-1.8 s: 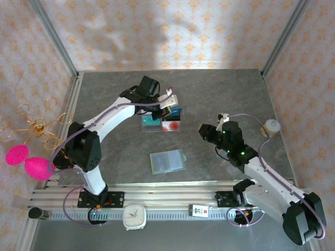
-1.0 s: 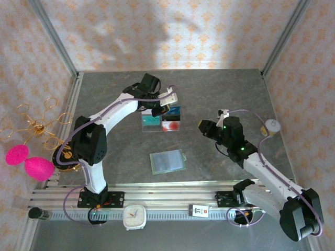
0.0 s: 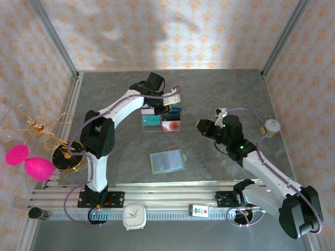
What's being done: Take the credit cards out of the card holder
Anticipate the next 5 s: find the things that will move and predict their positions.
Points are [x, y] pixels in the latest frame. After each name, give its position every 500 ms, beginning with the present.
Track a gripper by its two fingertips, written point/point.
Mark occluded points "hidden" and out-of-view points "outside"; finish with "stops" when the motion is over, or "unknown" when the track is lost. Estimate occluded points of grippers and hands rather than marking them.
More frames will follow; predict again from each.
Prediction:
blue credit card: hidden hidden hidden hidden hidden [156, 164] [161, 166] stops
robot's left gripper: [170, 109]/[170, 109] [168, 106]/[169, 109] [167, 84]/[171, 90] [150, 128]/[154, 128] [143, 130]/[147, 129] [154, 147]/[154, 147] [164, 158]/[164, 158] [182, 158]/[183, 158] [160, 158]/[160, 158] [158, 163]/[158, 163] [158, 162]/[158, 162]
robot's right gripper: [198, 122]/[199, 123] [196, 122]/[198, 123] [181, 137]/[186, 137] [159, 158]/[166, 155] [158, 161]/[161, 160] [162, 159]/[162, 159] [166, 154]/[172, 154] [181, 151]/[187, 151] [170, 156]/[171, 156] [167, 164]/[169, 164] [168, 163]/[170, 163]

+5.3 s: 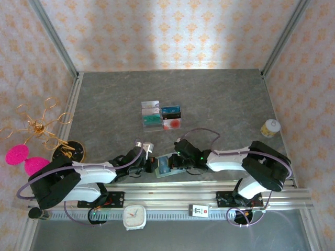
blue credit card: [164, 165] [167, 164] [167, 163] [167, 163] [174, 153] [175, 139] [172, 134] [168, 133] [174, 120] [177, 110] [174, 110]
robot's left gripper: [158, 162]/[158, 162] [159, 160]/[159, 160] [162, 164]/[163, 164] [164, 163]/[164, 163] [161, 159]/[161, 159] [160, 138]/[164, 141] [163, 137]/[165, 140] [165, 139]/[165, 139] [167, 116]/[167, 116] [171, 113]/[171, 113] [170, 111]/[170, 111]
robot's right gripper: [169, 163]/[169, 163] [173, 162]/[173, 162] [172, 162]/[174, 162] [170, 162]/[171, 162] [181, 153]/[181, 153] [179, 136]/[179, 136] [175, 133]/[175, 133] [172, 134]/[172, 134] [188, 131]/[190, 131] [195, 133]/[197, 133] [198, 132]/[199, 133]

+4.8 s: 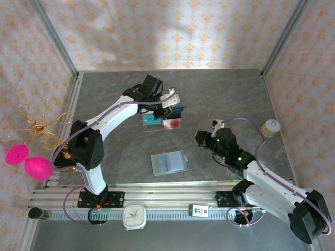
robot's left gripper: [170, 111]/[170, 111] [168, 109]/[168, 109] [167, 109]/[167, 109] [167, 108]/[167, 108] [165, 105]/[166, 107] [164, 96]/[167, 101] [153, 105]/[158, 107] [144, 127]/[148, 126] [149, 136]/[150, 136] [151, 152]/[152, 152] [158, 162]/[158, 162]
robot's right gripper: [197, 133]/[198, 133] [197, 132]/[199, 132] [196, 129]/[197, 130] [195, 129]/[196, 130] [193, 130]/[194, 131] [190, 131]/[194, 132] [168, 151]/[174, 150] [156, 164]/[163, 161] [162, 162]/[162, 162] [160, 160]/[160, 160] [163, 156]/[168, 155]

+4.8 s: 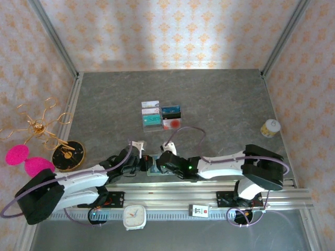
blue credit card: [155, 164] [156, 164] [156, 164] [156, 164] [157, 163] [160, 162] [162, 162] [164, 162] [167, 162] stops
robot's left gripper: [153, 160]/[153, 160] [171, 163]/[172, 163] [159, 154]/[159, 154] [151, 161]/[151, 161] [151, 162]/[151, 162] [151, 162]/[151, 162] [157, 156]/[157, 156] [160, 161]/[160, 161] [154, 162]/[154, 162] [162, 157]/[162, 157] [161, 161]/[162, 161]
robot's right gripper: [159, 160]/[163, 159] [172, 152]/[177, 151] [170, 154]/[173, 153] [160, 164]/[161, 164] [161, 163]/[163, 163] [165, 162]/[165, 162] [169, 163]/[169, 163] [169, 163]/[169, 163] [174, 164]/[174, 164] [173, 163]/[173, 163] [172, 161]/[176, 162]

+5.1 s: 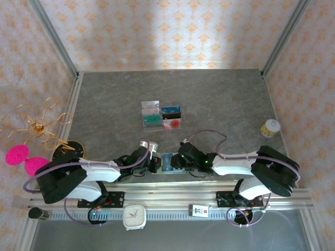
blue credit card: [167, 162] [172, 162] [174, 162] [173, 162] [173, 156] [175, 144] [173, 135] [170, 132] [169, 124] [175, 109] [173, 110]
robot's left gripper: [162, 161]/[162, 161] [162, 161]/[162, 161] [167, 157]/[167, 157] [170, 162]/[170, 162] [169, 154]/[171, 155] [165, 143]/[168, 146] [163, 138]/[165, 142] [167, 141]/[168, 142] [168, 125]/[168, 125] [172, 110]/[172, 110] [168, 111]/[168, 111]
robot's right gripper: [172, 161]/[175, 162] [178, 160]/[178, 160] [180, 162]/[180, 162] [176, 162]/[179, 162] [178, 156]/[178, 156] [180, 138]/[180, 138] [179, 133]/[179, 133] [175, 135]/[175, 135] [185, 137]/[187, 137] [196, 139]/[198, 139] [201, 134]/[202, 135]

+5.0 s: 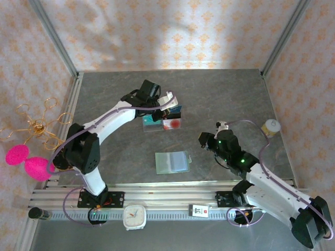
robot's left gripper: [168, 111]/[168, 111] [167, 112]/[167, 112] [167, 109]/[167, 109] [166, 110]/[166, 110] [165, 108]/[166, 110] [165, 102]/[168, 107] [164, 99]/[169, 106] [132, 108]/[150, 111] [101, 111]/[120, 106] [93, 119]/[112, 114] [90, 119]/[108, 113]
robot's right gripper: [201, 134]/[202, 135] [200, 133]/[201, 133] [198, 132]/[199, 132] [197, 132]/[199, 133] [196, 133]/[197, 133] [195, 133]/[197, 134] [192, 133]/[197, 135] [196, 128]/[207, 131] [208, 117]/[223, 125] [212, 111]/[229, 120] [229, 110]/[246, 119]

